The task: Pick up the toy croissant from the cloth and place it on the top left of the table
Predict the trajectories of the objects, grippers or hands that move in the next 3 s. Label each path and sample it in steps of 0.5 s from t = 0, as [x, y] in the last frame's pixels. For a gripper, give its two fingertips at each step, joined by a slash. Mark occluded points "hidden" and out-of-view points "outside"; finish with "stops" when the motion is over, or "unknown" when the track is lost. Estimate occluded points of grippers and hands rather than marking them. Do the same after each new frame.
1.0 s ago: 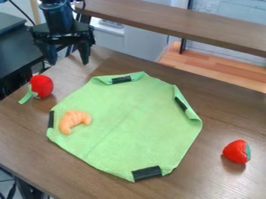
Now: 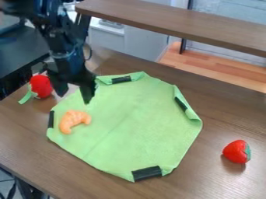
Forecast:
orange toy croissant: [74, 121] [74, 121] [74, 121] [75, 121] [76, 118] [73, 95] [70, 72]
black robot gripper: [61, 96]/[87, 103] [61, 107]/[84, 116] [60, 116]/[81, 125] [61, 121]/[78, 129] [62, 120]/[78, 126] [60, 98]/[77, 101] [58, 76]/[75, 76]

